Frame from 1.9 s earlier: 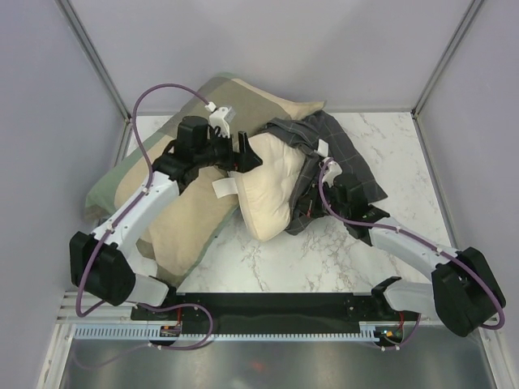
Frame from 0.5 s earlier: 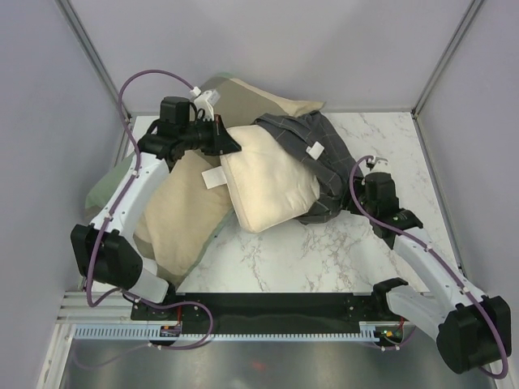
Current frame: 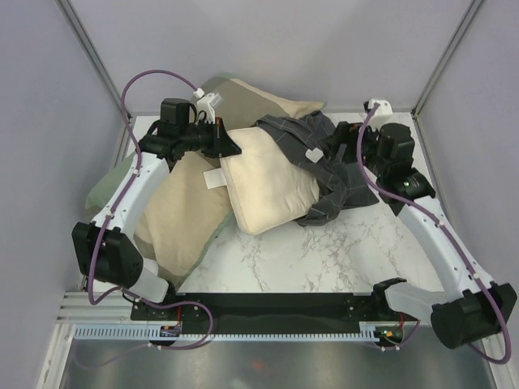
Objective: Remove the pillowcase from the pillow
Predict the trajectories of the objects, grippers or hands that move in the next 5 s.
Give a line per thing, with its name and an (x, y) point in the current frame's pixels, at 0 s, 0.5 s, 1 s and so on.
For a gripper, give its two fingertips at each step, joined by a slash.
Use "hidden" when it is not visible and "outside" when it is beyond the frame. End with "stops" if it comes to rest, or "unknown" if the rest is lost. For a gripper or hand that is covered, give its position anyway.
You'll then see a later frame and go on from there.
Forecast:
cream pillow: (272, 175) (273, 177) (274, 192) (268, 205) (267, 206) (262, 203) (256, 188) (253, 185) (253, 185) (255, 184) (259, 182)
dark grey checked pillowcase: (324, 166) (325, 168) (326, 184) (335, 222) (332, 227) (326, 227) (317, 197) (307, 187) (309, 188) (312, 182) (322, 178)
robot's left gripper: (240, 150)/(240, 151) (243, 154)/(244, 154) (245, 163)/(245, 163) (243, 167)/(243, 167) (240, 166)/(241, 166) (235, 163)/(235, 163) (215, 154)/(215, 154) stops
robot's right gripper: (320, 140)/(343, 138) (266, 117)/(284, 113) (268, 143)/(269, 142) (298, 159)/(298, 159) (323, 167)/(323, 167) (323, 170)/(327, 170) (322, 180)/(345, 175) (292, 223)/(308, 217) (289, 236)/(289, 236) (325, 222)/(325, 222) (350, 209)/(350, 209)

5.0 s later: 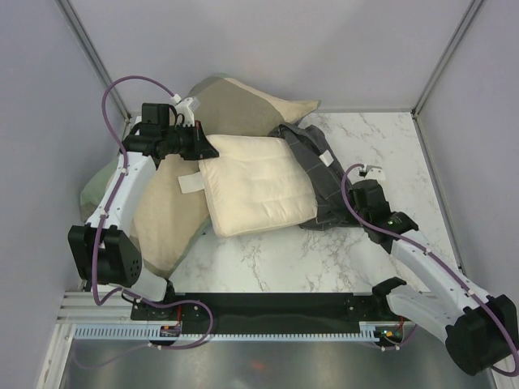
cream pillow: (259, 182) (257, 182) (256, 189) (256, 190) (256, 190) (257, 193) (259, 205) (252, 220) (249, 226) stops
dark grey checked pillowcase: (322, 178) (320, 178) (316, 178) (315, 177) (315, 177) (316, 179) (320, 189) (319, 221) (317, 232) stops
robot's left gripper: (216, 153)/(216, 153) (213, 153)/(215, 153) (206, 131)/(233, 141) (245, 139)/(267, 154) (244, 143)/(266, 159) (260, 159)/(260, 159) (264, 170)/(264, 170) (266, 184)/(266, 184) (265, 186)/(265, 186) (263, 187)/(263, 187) (261, 184)/(261, 184)
robot's right gripper: (350, 209)/(350, 209) (343, 210)/(343, 210) (326, 211)/(326, 211) (323, 210)/(323, 210) (322, 210)/(322, 210) (321, 211)/(321, 211) (316, 193)/(334, 193) (307, 153)/(331, 152) (307, 181)/(321, 180) (317, 184)/(317, 184) (339, 183)/(339, 183)

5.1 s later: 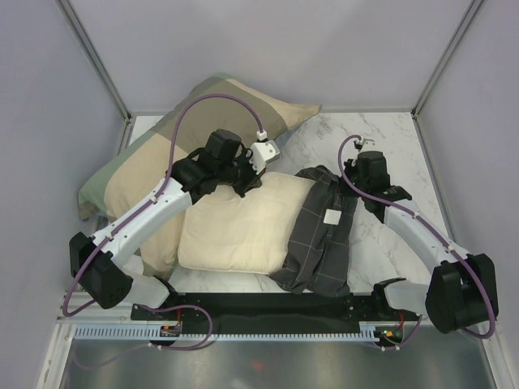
cream pillow: (249, 223) (238, 209) (227, 195) (225, 195) (226, 195) (232, 195) (241, 199) (241, 207) stops
dark grey checked pillowcase: (319, 233) (308, 209) (293, 182) (290, 181) (290, 177) (296, 171) (307, 166) (306, 170) stops
robot's left gripper: (260, 183)/(260, 183) (242, 169)/(242, 169) (220, 154)/(220, 154) (221, 154)/(221, 154) (221, 155)/(221, 155) (223, 155)/(223, 155) (226, 157)/(226, 157) (278, 176)/(292, 203) (286, 207)/(296, 233) (285, 217)/(291, 236) (285, 220)/(285, 220)
robot's right gripper: (339, 183)/(339, 183) (334, 173)/(359, 175) (323, 200)/(345, 200) (287, 229)/(305, 224) (278, 232)/(288, 230) (308, 218)/(308, 218) (334, 212)/(334, 212) (325, 216)/(325, 216) (324, 210)/(324, 210) (323, 210)/(323, 210) (321, 211)/(329, 211)

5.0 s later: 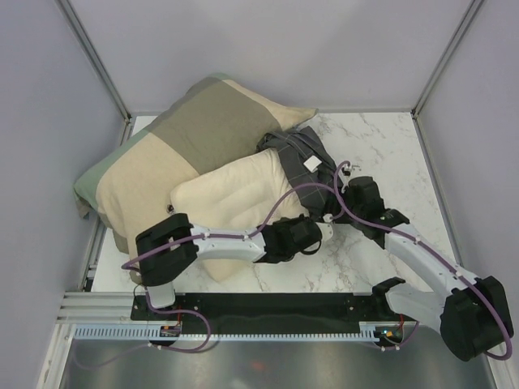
cream pillow: (241, 209) (217, 189) (217, 189) (213, 190) (220, 190) (224, 192) (227, 194) (227, 195) (226, 191) (222, 184) (229, 189)
dark grey checked pillowcase: (305, 170) (298, 163) (298, 162) (290, 165) (305, 161) (312, 162) (316, 164) (322, 167) (334, 165) (359, 172) (371, 175)
robot's left gripper: (285, 220)/(285, 220) (261, 181)/(261, 181) (258, 182)/(258, 182) (255, 184)/(255, 184) (255, 183)/(255, 183) (257, 188)/(257, 188) (258, 192)/(258, 192) (257, 193)/(257, 193) (250, 185)/(250, 185) (238, 170)/(238, 170) (245, 182)/(245, 182)
robot's right gripper: (321, 211)/(329, 211) (326, 186)/(350, 185) (325, 178)/(350, 177) (315, 187)/(316, 187) (343, 180)/(343, 180) (351, 182)/(351, 182) (359, 181)/(359, 181) (366, 184)/(366, 184) (383, 176)/(383, 176) (416, 175)/(416, 175) (425, 173)/(425, 173)

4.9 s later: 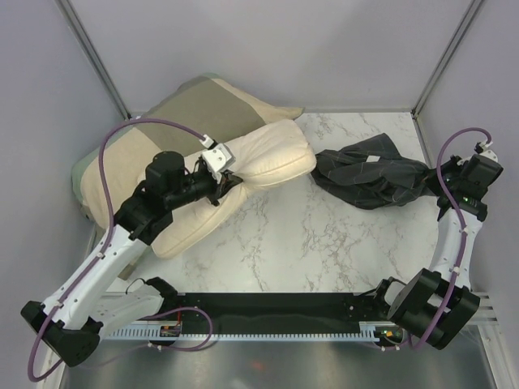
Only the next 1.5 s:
cream pillow: (225, 184) (250, 220) (252, 227) (252, 227)
robot's left gripper: (241, 177)/(241, 177) (249, 180)/(263, 208) (239, 166)/(260, 189) (225, 155)/(251, 174)
robot's right gripper: (426, 173)/(426, 173) (418, 162)/(437, 179) (404, 148)/(428, 160) (401, 149)/(424, 159)

